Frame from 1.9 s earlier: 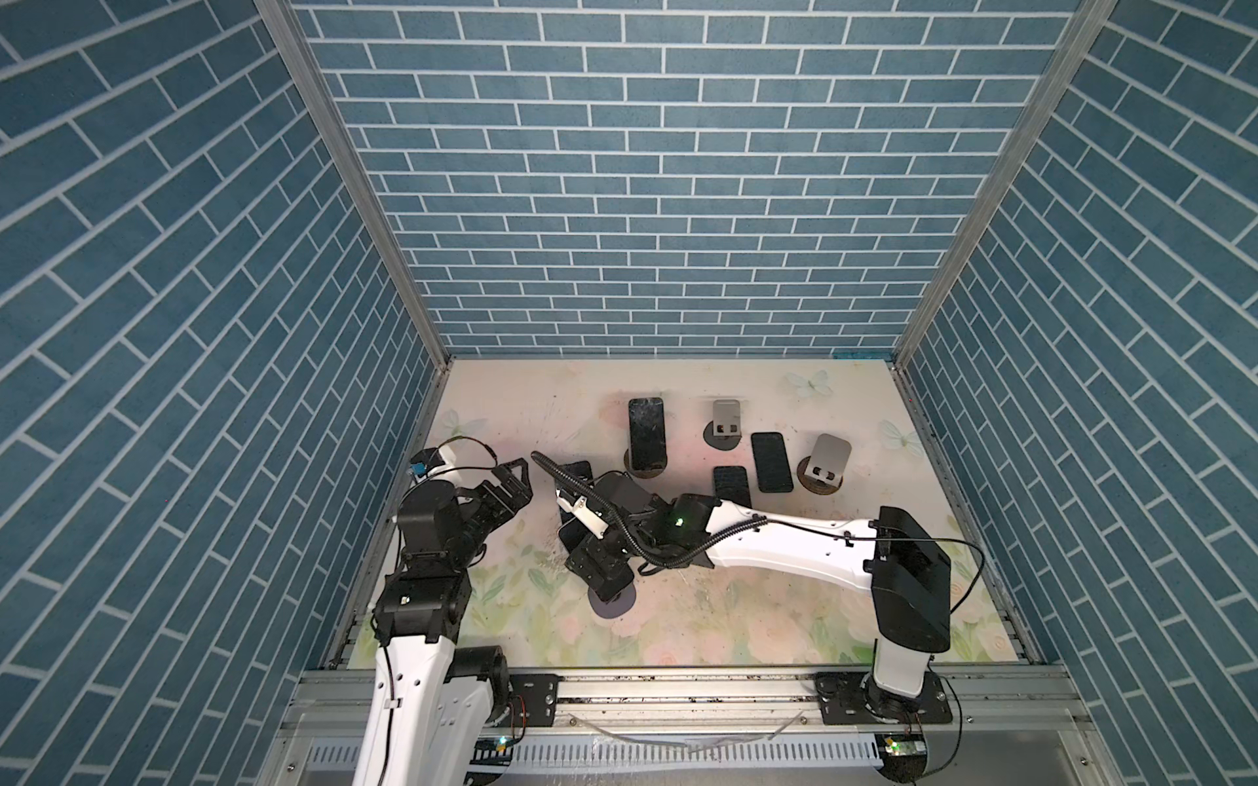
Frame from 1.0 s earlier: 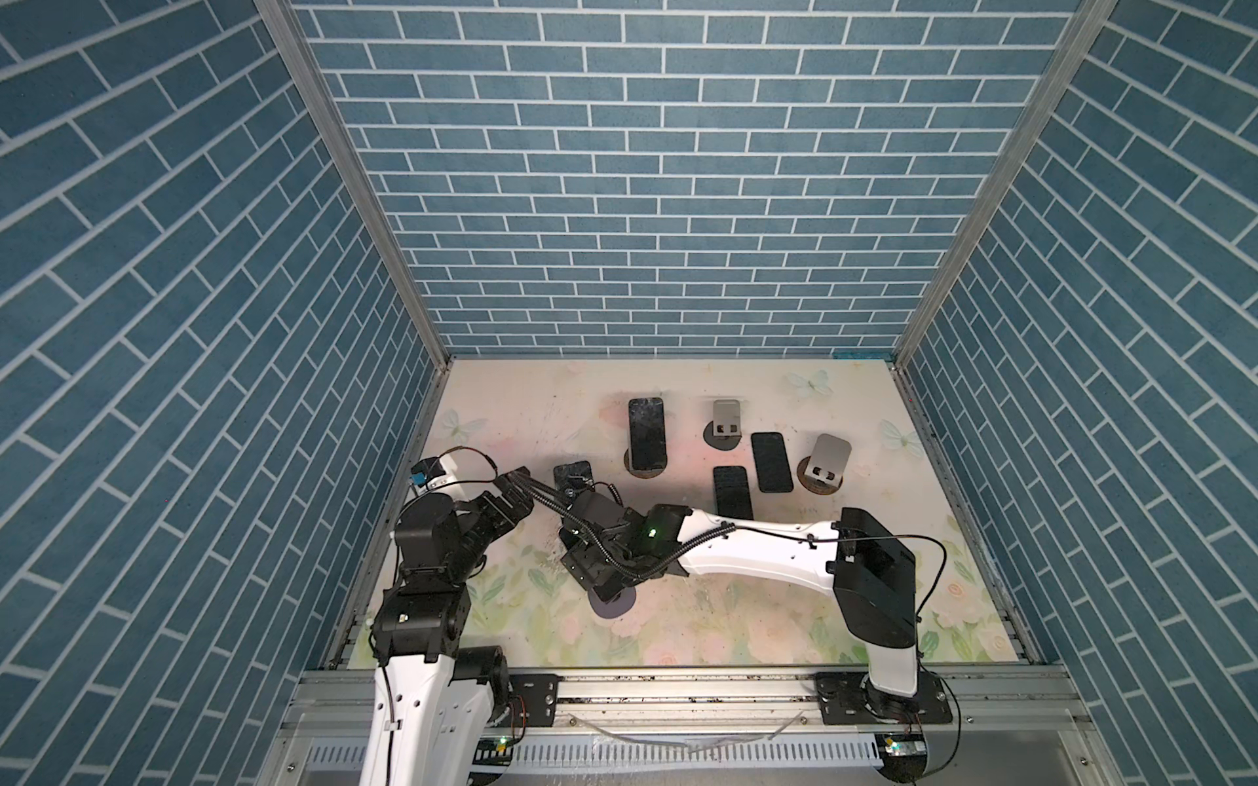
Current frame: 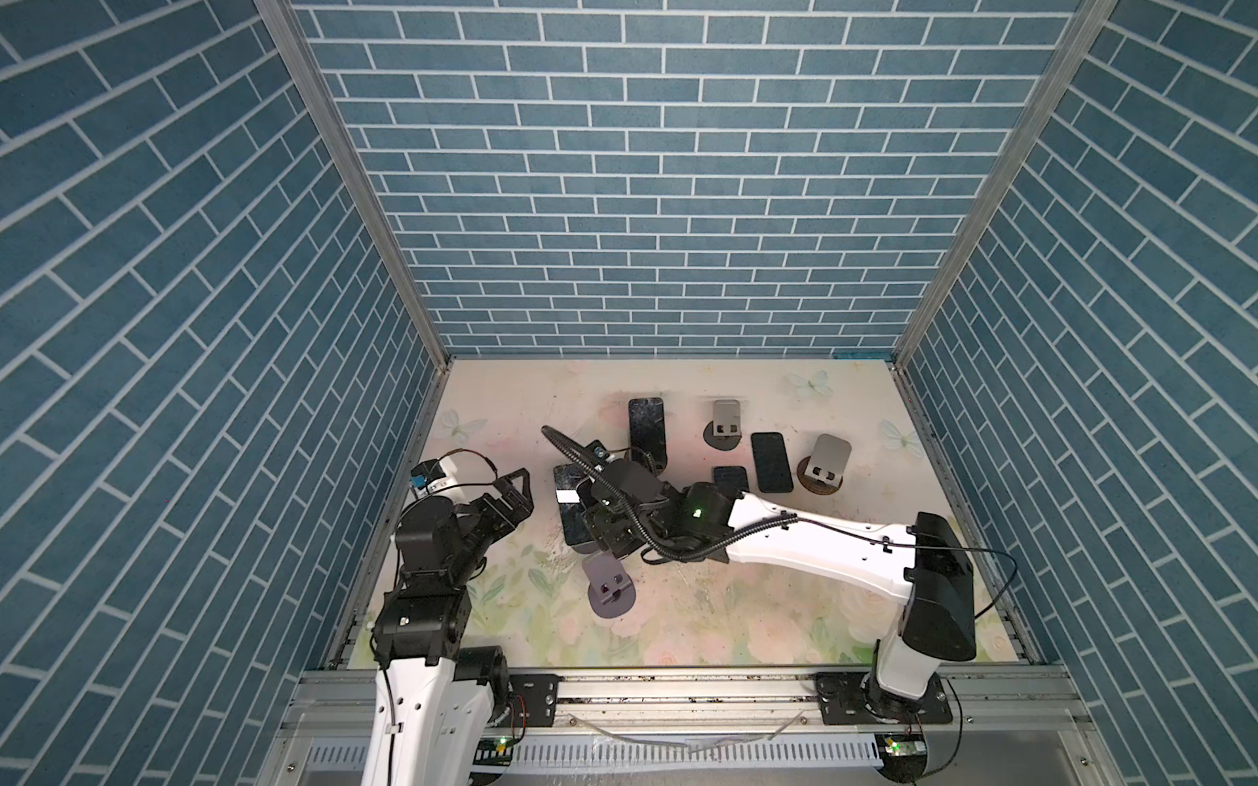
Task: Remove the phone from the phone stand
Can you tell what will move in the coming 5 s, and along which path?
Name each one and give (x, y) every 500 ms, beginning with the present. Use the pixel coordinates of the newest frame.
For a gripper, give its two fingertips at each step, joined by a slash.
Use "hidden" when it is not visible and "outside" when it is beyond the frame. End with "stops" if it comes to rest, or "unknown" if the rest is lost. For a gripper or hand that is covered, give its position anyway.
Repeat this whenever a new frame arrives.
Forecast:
black phone with reddish edge: (613, 521) (680, 491) (706, 484) (703, 488) (695, 493) stops
robot's left gripper: (488, 498)/(526, 472) (498, 467)/(537, 455) (537, 452)/(568, 441) (552, 457)/(591, 449) (573, 468)/(612, 464) (579, 470)/(618, 468) (576, 472)/(616, 471) stops
robot's right gripper: (586, 514)/(619, 489) (661, 474)/(696, 463) (687, 468)/(721, 463) (674, 481)/(706, 478) (674, 484)/(705, 483) stops

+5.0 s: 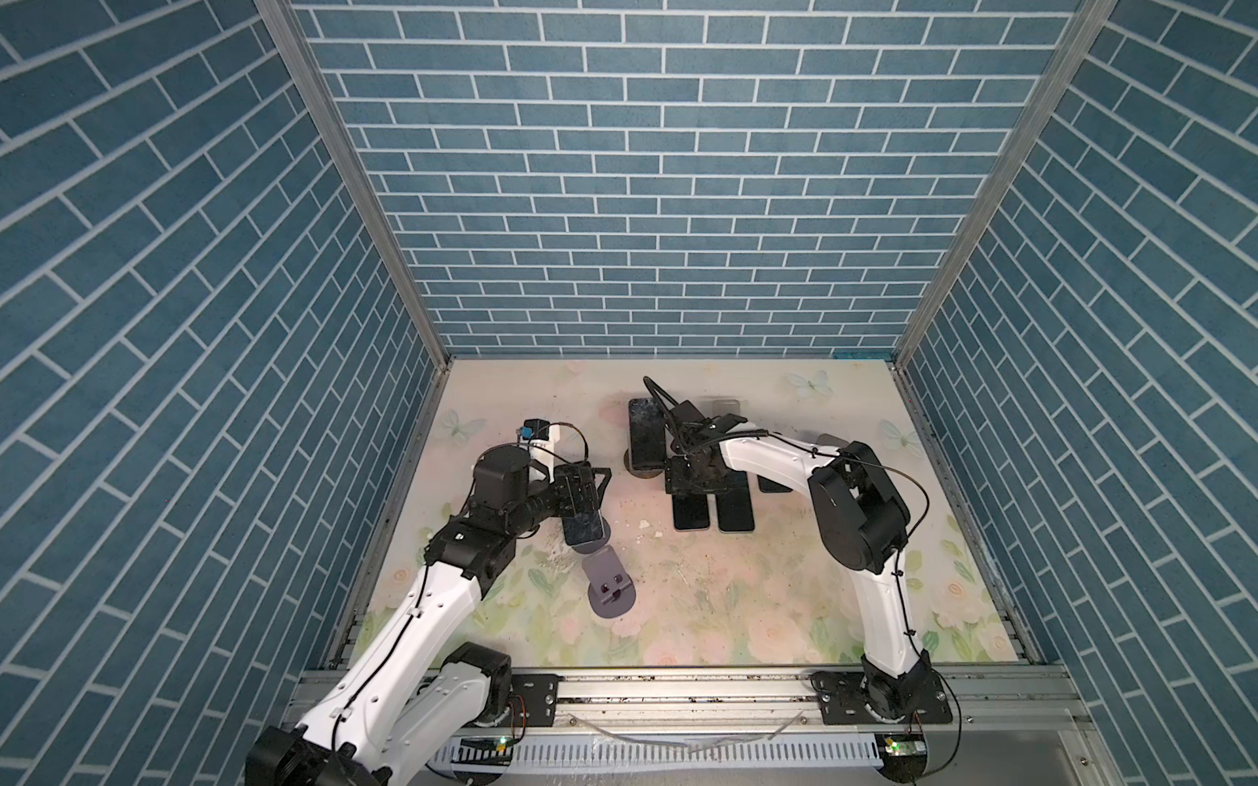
purple phone stand: (609, 584) (609, 584) (609, 584) (609, 584) (609, 584) (609, 584) (609, 584) (609, 584) (609, 584) (613, 582) (637, 558)
robot's left gripper: (566, 473)/(610, 473) (565, 473)/(608, 473) (554, 480)/(600, 476) (541, 484)/(594, 476) (559, 513)/(615, 507) (560, 534)/(616, 520) (565, 558)/(617, 535) (573, 570)/(620, 542) (584, 571)/(620, 548) (590, 568)/(617, 550) (620, 538)/(651, 529)
robot's right gripper: (670, 491)/(704, 491) (669, 490)/(704, 491) (668, 489)/(704, 490) (671, 484)/(709, 483) (683, 457)/(722, 454) (720, 460)/(759, 460) (733, 471)/(772, 472) (739, 479)/(778, 481) stops

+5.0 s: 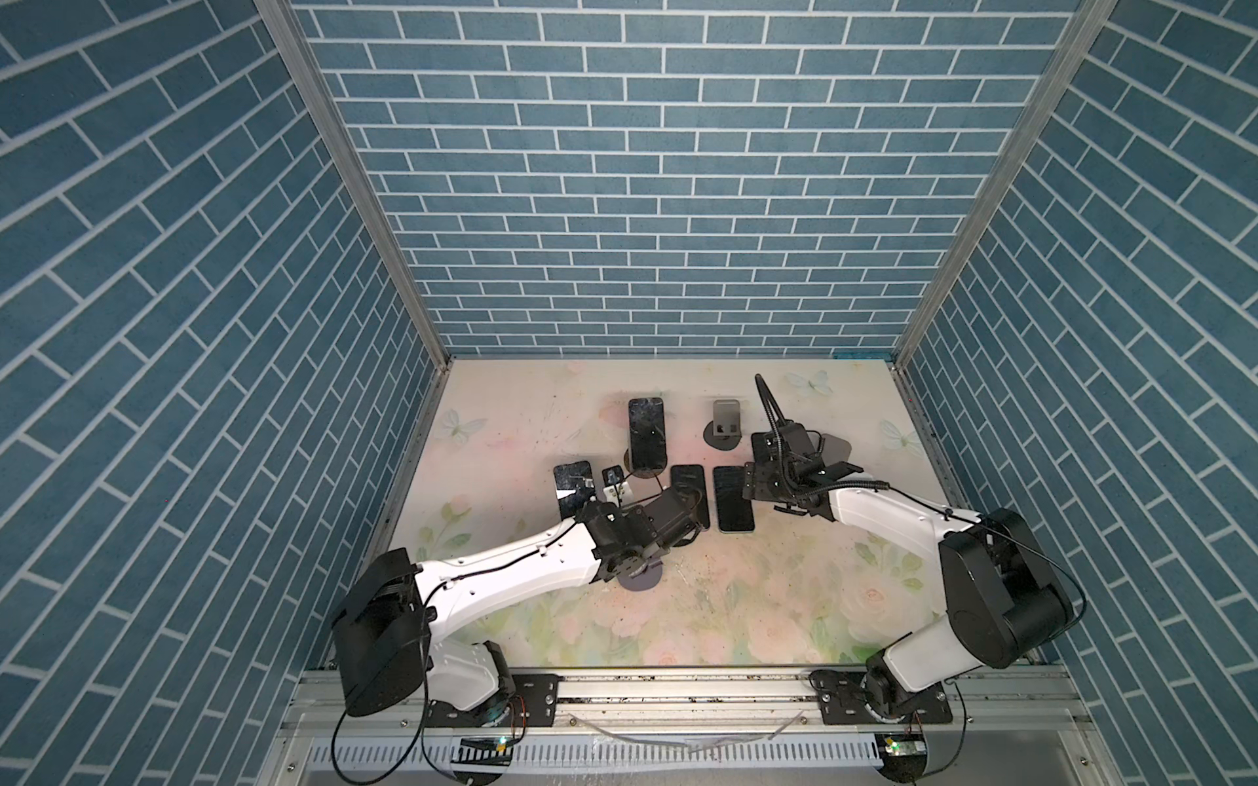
purple phone stand: (637, 558) (619, 510) (588, 471) (548, 438) (529, 442) (537, 465) stops
robot's left gripper: (620, 538)/(651, 529) (622, 487)/(655, 483) (575, 438)/(607, 431) (522, 398)/(551, 385) (509, 429)/(535, 415) (519, 450)/(543, 437) (519, 457)/(547, 442) (512, 461)/(552, 440) (494, 453)/(539, 429) (488, 467)/(535, 442) (511, 486)/(556, 466)
robot's right gripper: (745, 480)/(784, 484) (753, 478)/(792, 483) (753, 481)/(791, 486) (751, 479)/(789, 484) (750, 475)/(789, 481) (748, 476)/(786, 481) (746, 471)/(784, 477) (745, 472)/(783, 477) (743, 472)/(781, 478) (735, 470)/(772, 475) (706, 458)/(743, 460)

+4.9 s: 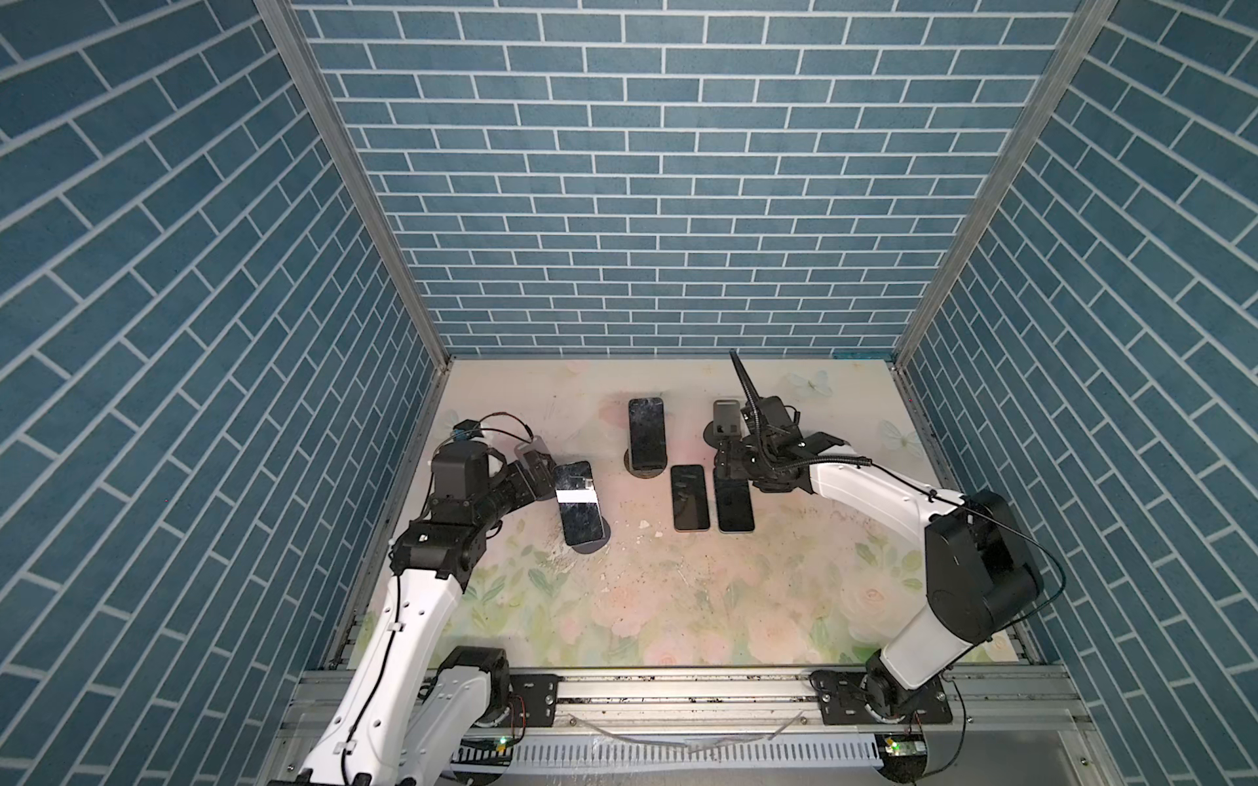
black phone: (647, 432) (647, 432) (647, 432) (647, 432) (647, 432) (647, 432) (647, 432) (645, 432) (643, 421) (651, 432) (649, 463)
robot's left gripper: (505, 480)/(550, 458) (520, 495)/(563, 479) (524, 504)/(566, 489) stops
robot's right gripper: (715, 461)/(752, 464) (683, 450)/(720, 450) (649, 428)/(690, 424) (627, 421)/(668, 415) (626, 416)/(666, 411) (626, 416)/(661, 412) (627, 416)/(659, 413) (625, 417)/(657, 413) (623, 400)/(656, 396) (629, 413)/(662, 408) (640, 449)/(673, 443)

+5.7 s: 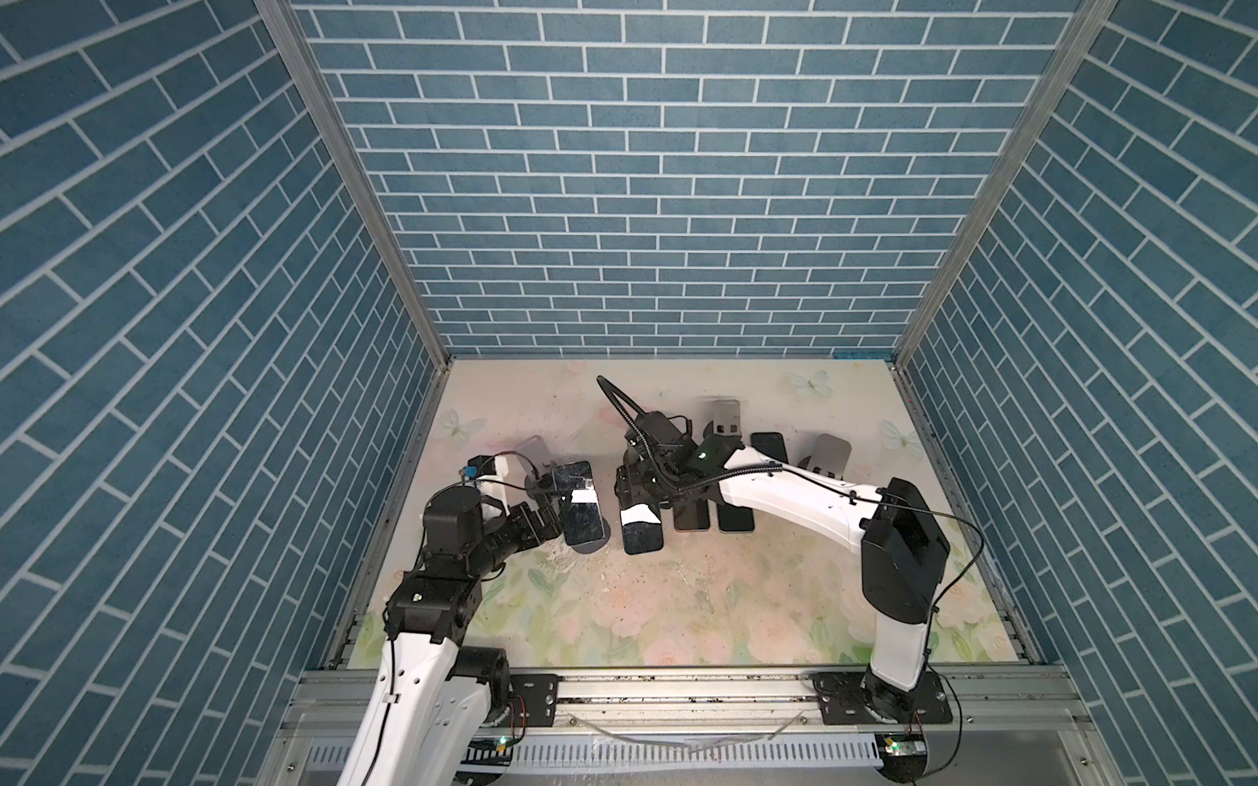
robot's right gripper: (617, 490)/(651, 485) (621, 513)/(654, 510) (627, 509)/(660, 509) (630, 495)/(661, 497) (629, 489)/(660, 492) (628, 490)/(659, 492) (627, 490)/(659, 492) (626, 491)/(659, 492) (625, 492)/(660, 492) (627, 492)/(661, 490) (625, 480)/(659, 476)

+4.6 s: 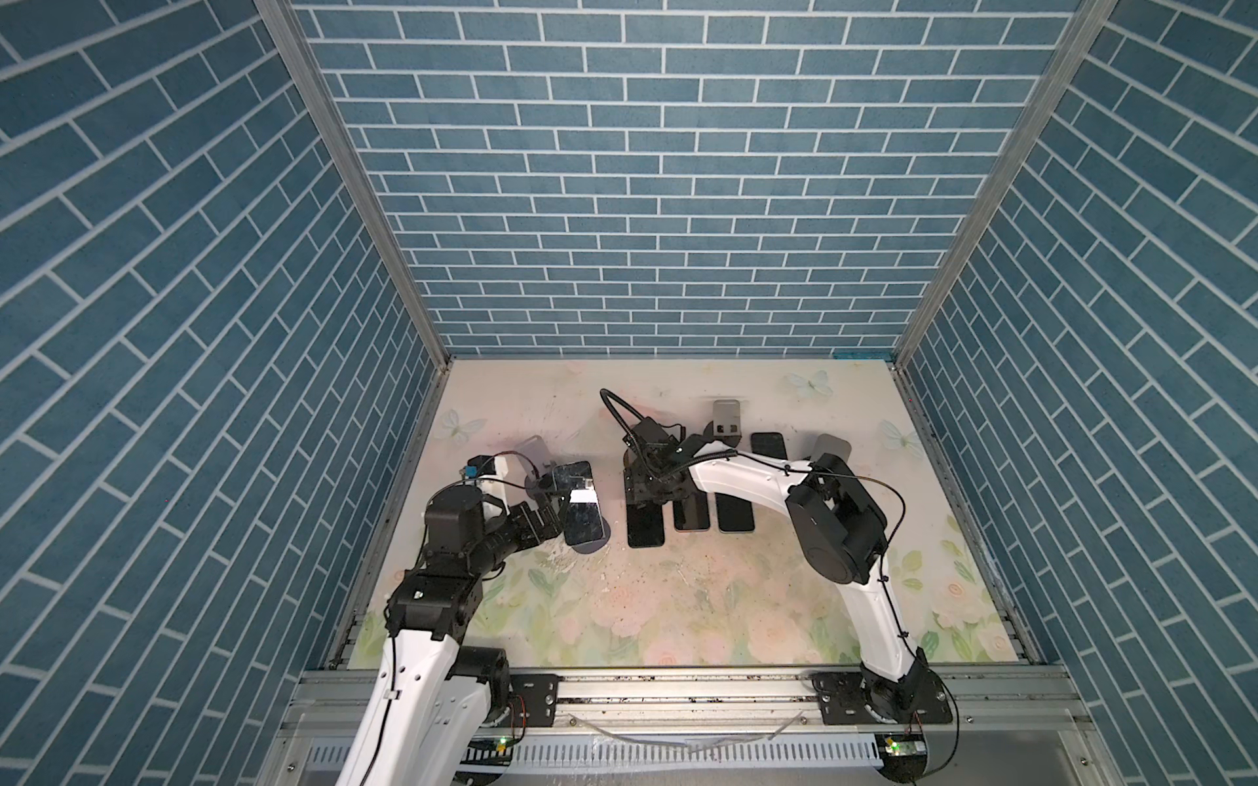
robot's left gripper: (528, 509)/(569, 495) (526, 513)/(567, 498) (523, 515)/(565, 498) (512, 516)/(556, 496) (530, 515)/(580, 500) (537, 511)/(589, 497) (547, 493)/(598, 478) (550, 491)/(600, 476) stops
robot's right gripper: (628, 492)/(663, 489) (625, 480)/(659, 476) (622, 468)/(655, 463) (629, 468)/(663, 463) (650, 457)/(685, 454) (675, 453)/(710, 452) (693, 458)/(727, 459) (706, 464)/(739, 466) stops

